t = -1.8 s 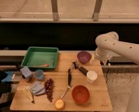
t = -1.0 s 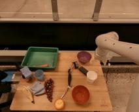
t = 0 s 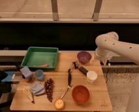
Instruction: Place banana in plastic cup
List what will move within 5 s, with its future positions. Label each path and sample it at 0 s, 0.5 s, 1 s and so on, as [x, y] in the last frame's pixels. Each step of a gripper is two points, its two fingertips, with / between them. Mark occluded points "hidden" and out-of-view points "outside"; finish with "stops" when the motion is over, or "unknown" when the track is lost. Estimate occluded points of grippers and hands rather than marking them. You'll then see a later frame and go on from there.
robot's right gripper: [92, 63]/[106, 64] [92, 63]/[105, 63] [82, 60]/[95, 59] [66, 62]/[77, 58] [64, 63]/[76, 58] [61, 63]/[73, 57] [45, 68]/[55, 59] [37, 72]/[48, 62] [34, 75]/[44, 65] [26, 81]/[35, 70] [27, 80]/[35, 70]

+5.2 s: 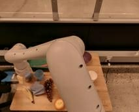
banana: [28, 94] [28, 94] [28, 94] [28, 94] [28, 94] [28, 94] [28, 92] [28, 83] [32, 72] [36, 64] [35, 64]
blue sponge: [26, 72] hidden hidden hidden [30, 74] stops
small metal cup: [27, 77] [27, 77] hidden hidden hidden hidden hidden [22, 76] stops
robot's right gripper: [24, 83]/[32, 72] [22, 88]/[31, 76] [23, 90]/[32, 79] [23, 92]/[32, 82] [23, 93]/[30, 85] [26, 89]/[27, 88] [26, 84]/[26, 83] [26, 76]/[27, 75] [30, 63]/[31, 62] [36, 56]/[36, 55] [34, 55]/[35, 54]

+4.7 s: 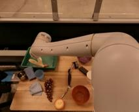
banana: [36, 63] [34, 65] [32, 66] [34, 67] [37, 68] [37, 70] [37, 71] [37, 72] [38, 73] [39, 74] [39, 74]
robot's right gripper: [36, 55]/[37, 54] [33, 55]/[33, 54] [32, 58]/[32, 58] [32, 63]/[33, 63] [36, 67]/[37, 66] [36, 67]/[37, 67] [35, 70]/[39, 68] [31, 72]/[42, 63] [31, 72]/[43, 63] [35, 71]/[48, 62] [43, 70]/[57, 61]

